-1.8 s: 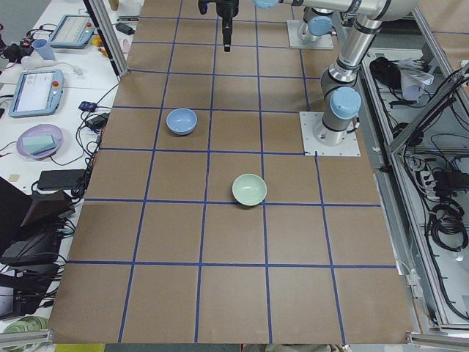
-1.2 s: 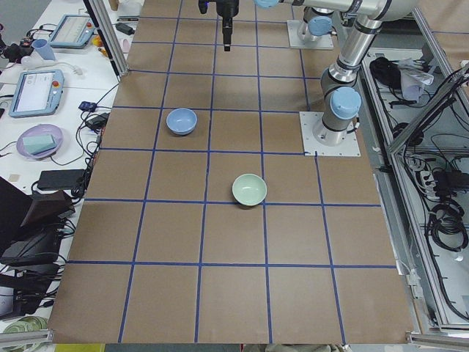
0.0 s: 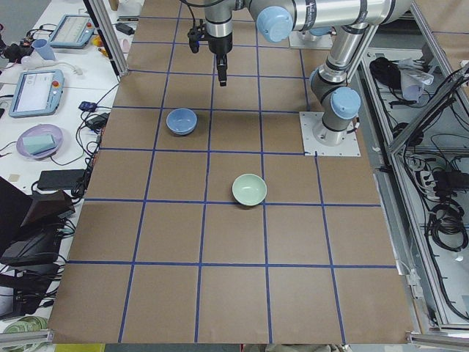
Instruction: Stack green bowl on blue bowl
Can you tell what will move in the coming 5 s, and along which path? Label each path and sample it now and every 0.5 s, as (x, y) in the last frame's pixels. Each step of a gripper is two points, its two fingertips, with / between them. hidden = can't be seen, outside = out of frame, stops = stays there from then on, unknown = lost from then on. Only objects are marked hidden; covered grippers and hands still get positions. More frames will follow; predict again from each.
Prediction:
black robot gripper: (223, 86)/(223, 78) (235, 128)/(235, 119) (242, 162)/(242, 152) (247, 192)/(246, 181) (251, 217)/(250, 205) (251, 219)/(250, 207) (251, 221)/(250, 208) (251, 222)/(251, 210) (251, 220)/(251, 212) (251, 219)/(251, 214) (252, 216)/(252, 213)

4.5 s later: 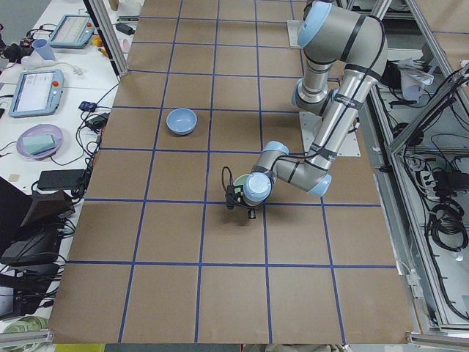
green bowl: (249, 190) (250, 188) (248, 184) (239, 171) (220, 137) (201, 103) (188, 88) (182, 91) (178, 103) (177, 109) (177, 109)
black robot gripper: (251, 219)/(251, 214) (252, 216)/(252, 213) (250, 213)/(250, 210) (241, 201)/(241, 197) (222, 163)/(222, 160) (203, 126)/(203, 123) (192, 111)/(191, 108) (186, 114)/(186, 111) (181, 125)/(181, 122) (179, 130)/(179, 127) (179, 129)/(179, 126)

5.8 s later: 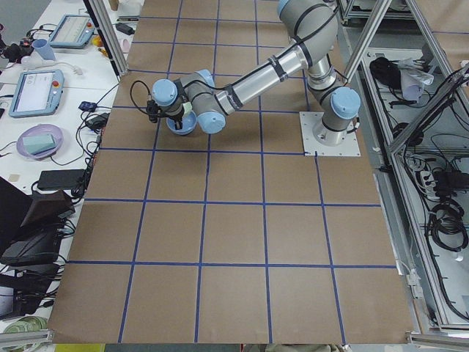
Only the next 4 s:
green bowl: (177, 109) (179, 114) (181, 120) stops
black robot gripper: (180, 129)/(180, 126) (180, 131)/(180, 125) (181, 132)/(181, 124) (183, 121)/(183, 113) (192, 102)/(192, 94) (204, 80)/(204, 73) (217, 58)/(217, 51) (222, 51)/(222, 44) (224, 51)/(224, 44)

